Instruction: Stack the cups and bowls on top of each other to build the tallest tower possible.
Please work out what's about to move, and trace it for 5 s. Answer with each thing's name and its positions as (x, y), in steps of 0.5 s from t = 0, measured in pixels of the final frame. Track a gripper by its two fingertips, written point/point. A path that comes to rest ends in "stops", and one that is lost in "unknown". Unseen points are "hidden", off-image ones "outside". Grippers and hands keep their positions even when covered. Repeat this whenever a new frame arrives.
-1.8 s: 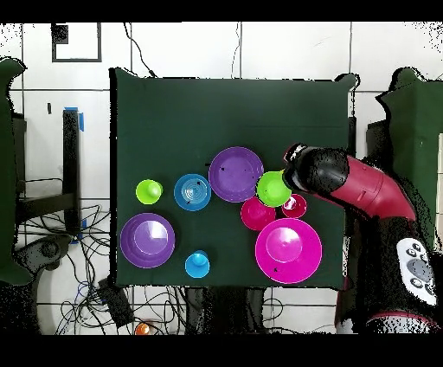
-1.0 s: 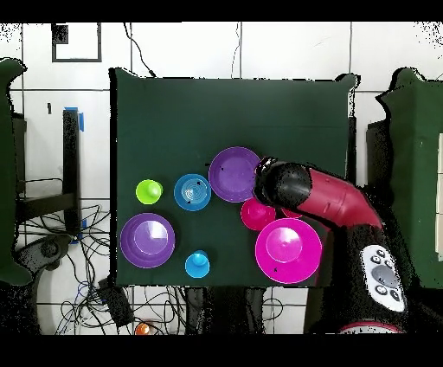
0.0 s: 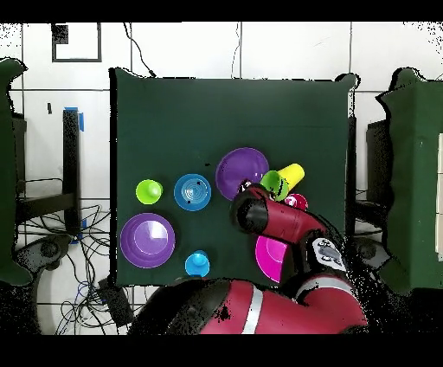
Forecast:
green bowl: (274, 186) (276, 192) (283, 189) (288, 183) (292, 179) (295, 175) (297, 173) (298, 175) (300, 173) (303, 162) (306, 166)
shallow purple bowl: (242, 175) (258, 170) (242, 158) (239, 154) stops
yellow cup: (290, 177) (306, 185) (316, 191) (316, 191) (316, 191) (316, 191) (316, 191) (316, 191) (317, 191) (318, 192) hidden
gripper: (261, 186)/(261, 186) (266, 194)/(266, 194) (273, 192)/(273, 192) (278, 186)/(278, 186) (282, 180)/(282, 180) (284, 177)/(284, 177) (287, 174)/(287, 174) (286, 179)/(286, 179) (279, 190)/(279, 190) (281, 181)/(281, 181) (290, 161)/(290, 161)

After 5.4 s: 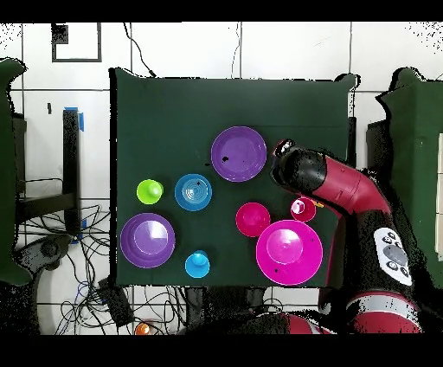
yellow cup: (316, 192) (316, 192) (316, 192) (316, 192) (316, 192) (316, 192) (316, 192) (314, 191) (315, 191) (314, 189) (308, 186)
gripper: (290, 149)/(300, 157) (290, 141)/(301, 150) (288, 140)/(299, 149) (286, 140)/(297, 149) (291, 141)/(301, 149) (292, 144)/(302, 152) (290, 148)/(298, 154) (293, 151)/(293, 151) (295, 151)/(295, 151) (295, 151)/(295, 151) (298, 145)/(298, 145)

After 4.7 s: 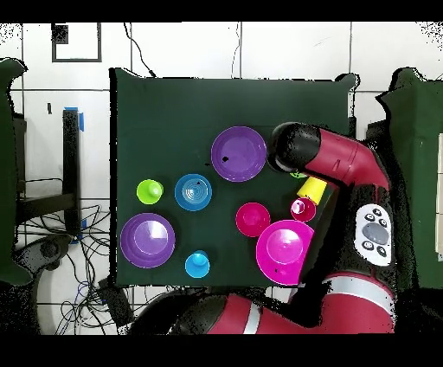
green bowl: (299, 161) hidden hidden hidden (282, 141) (273, 135) (267, 131) (258, 129) (247, 128) (242, 132) (241, 139)
yellow cup: (313, 188) (306, 185) (303, 183) (303, 183) (303, 183) hidden hidden hidden hidden hidden hidden
gripper: (295, 149)/(295, 149) (300, 144)/(300, 144) (306, 146)/(306, 146) (294, 137)/(294, 137) (275, 127)/(275, 127) (266, 118)/(266, 118) (261, 114)/(261, 114) (253, 112)/(253, 112) (243, 111)/(243, 111) (237, 110)/(237, 110) (234, 121)/(234, 121)

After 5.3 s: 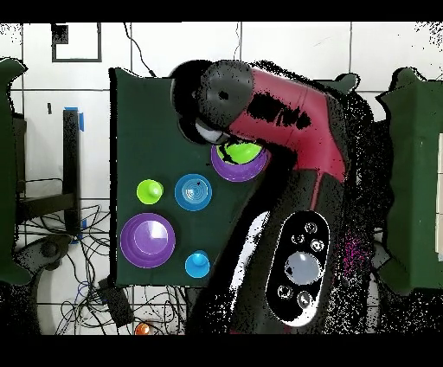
green bowl: (239, 142) (237, 147) (236, 156) (235, 169) (234, 179) hidden hidden hidden hidden hidden hidden
gripper: (233, 124)/(233, 124) (230, 127)/(230, 127) (227, 134)/(227, 134) (234, 147)/(234, 147) (224, 155)/(243, 174) (224, 155)/(244, 176) (223, 155)/(243, 176) (222, 155)/(243, 176) (230, 136)/(250, 156) (242, 119)/(259, 138) (244, 120)/(260, 137)

